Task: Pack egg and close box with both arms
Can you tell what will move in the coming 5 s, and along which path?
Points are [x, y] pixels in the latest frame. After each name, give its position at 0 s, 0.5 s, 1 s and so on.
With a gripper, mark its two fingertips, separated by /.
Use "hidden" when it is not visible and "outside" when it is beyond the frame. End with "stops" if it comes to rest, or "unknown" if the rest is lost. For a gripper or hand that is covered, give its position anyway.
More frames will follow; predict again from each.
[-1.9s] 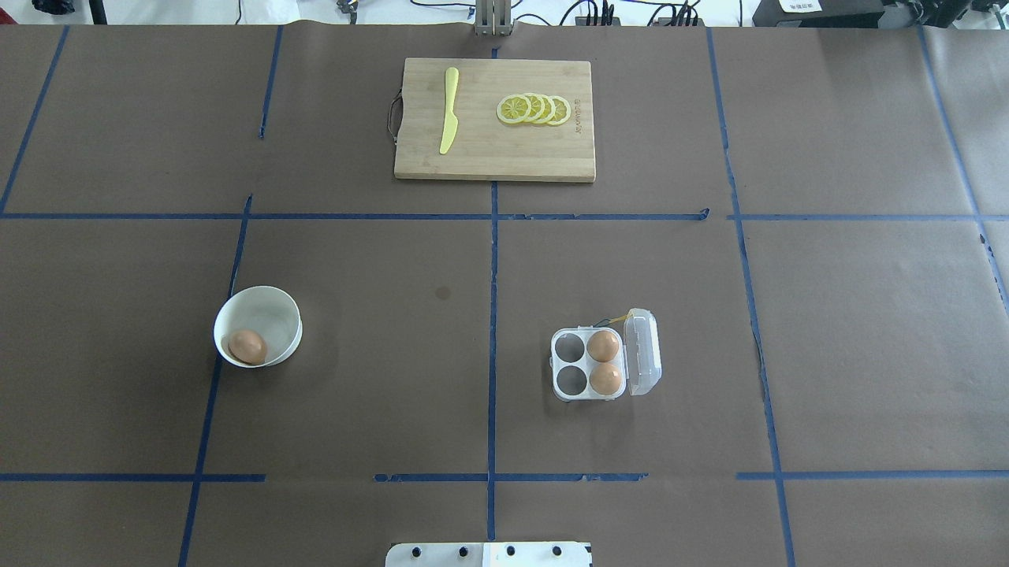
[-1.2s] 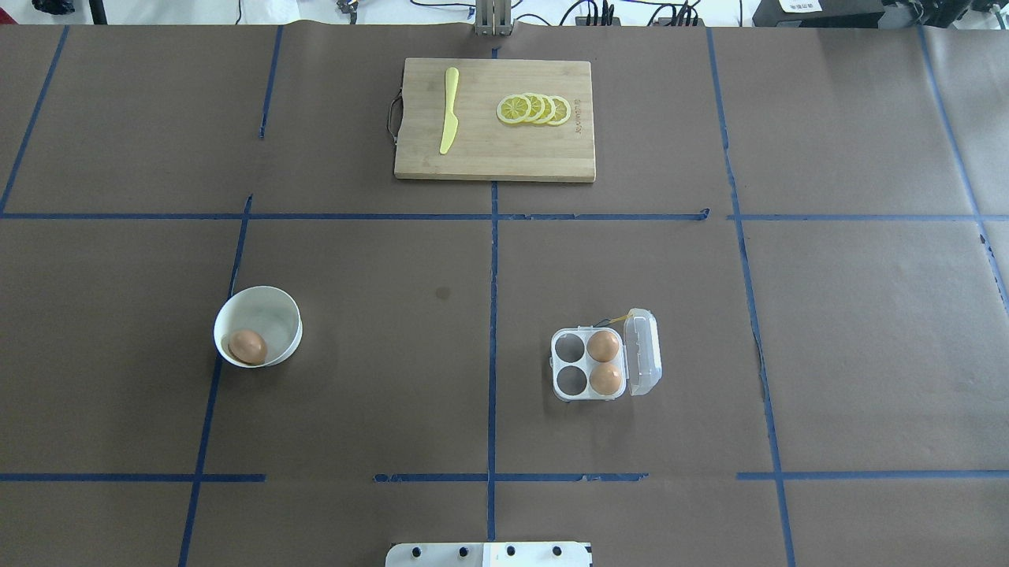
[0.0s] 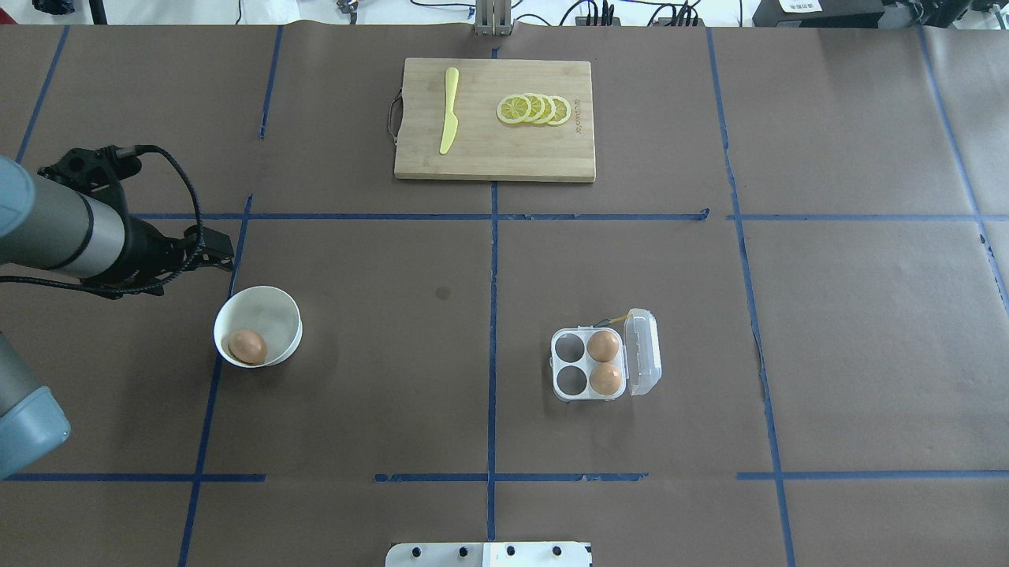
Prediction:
robot's left gripper: [160, 284]/[225, 262] [203, 300]/[267, 281] [216, 312]/[274, 295] [223, 326]/[278, 310] [225, 332]/[280, 317] [230, 338]/[282, 324] [229, 339]/[280, 325] [228, 340]/[280, 326] [229, 341]/[281, 327] [232, 347]/[283, 333] [241, 349]/[291, 336]

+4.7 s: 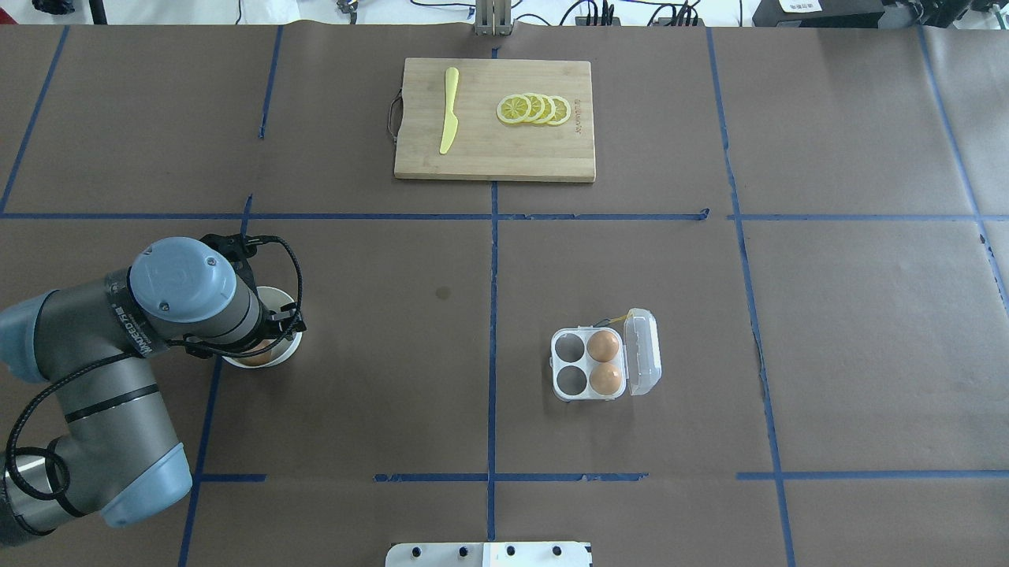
brown egg: [254, 348] [261, 348] [263, 348] [263, 348] [259, 341] [284, 324] [376, 296] [489, 295] [541, 316] [571, 336] [573, 343]
robot's left gripper: [235, 348]/[287, 335] [243, 349]/[290, 337] [247, 348]/[287, 338] [252, 347]/[283, 339] [247, 340]/[279, 332] [246, 327]/[280, 316] [361, 290]/[393, 278] [484, 300]/[515, 294] [548, 316]/[578, 315] [559, 339]/[589, 340] [564, 347]/[596, 348]

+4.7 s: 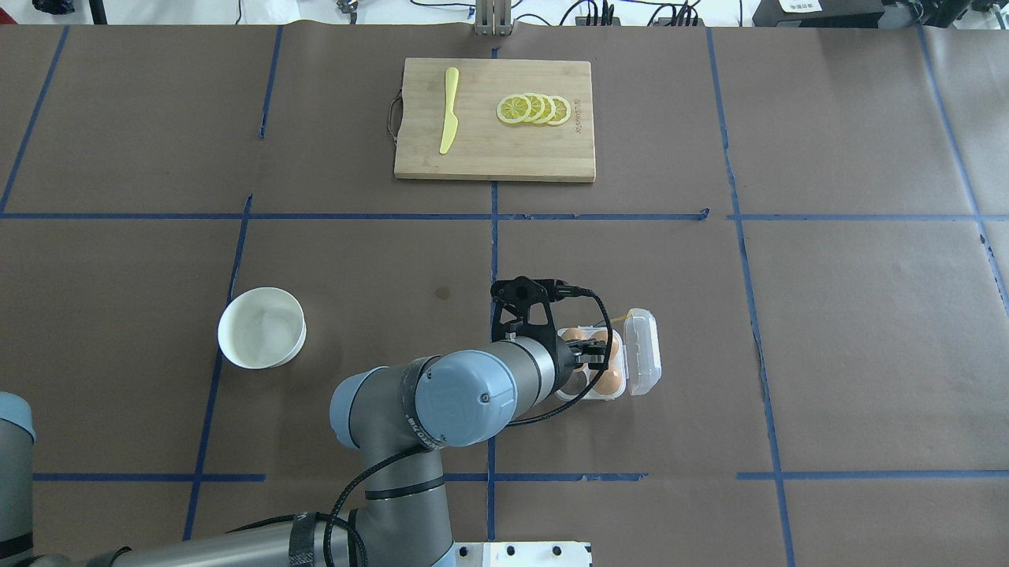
robot's left gripper: [561, 344]/[591, 345] [557, 346]/[604, 348] [547, 324]/[610, 324] [486, 276]/[550, 278] [376, 199]/[444, 207] [248, 139]/[319, 154] [136, 101]/[209, 127] [75, 74]/[149, 110] [71, 78]/[144, 114] [68, 84]/[139, 120] [13, 101]/[82, 136]
robot's right gripper: outside outside outside outside [985, 216]/outside [835, 272]/[875, 280] [774, 313]/[775, 313] [702, 336]/[702, 336] [620, 339]/[620, 339] [542, 340]/[543, 340] [523, 287]/[573, 296]

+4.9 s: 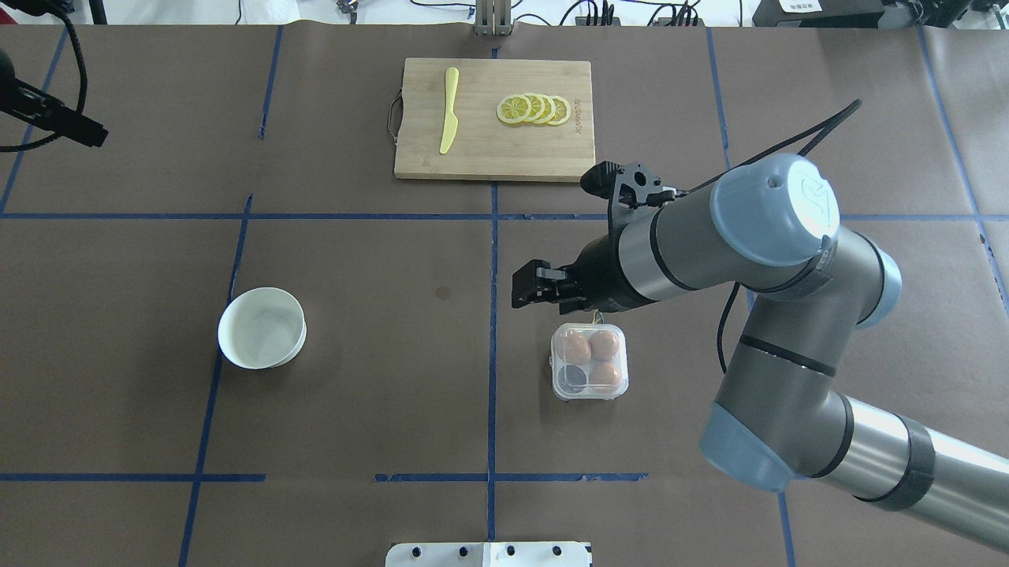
robot's left gripper: [27, 102]/[95, 136] outside outside outside outside outside outside outside outside outside outside
robot's right gripper: [521, 300]/[561, 306] [603, 212]/[671, 222] [804, 163]/[874, 147] outside outside outside outside outside stops

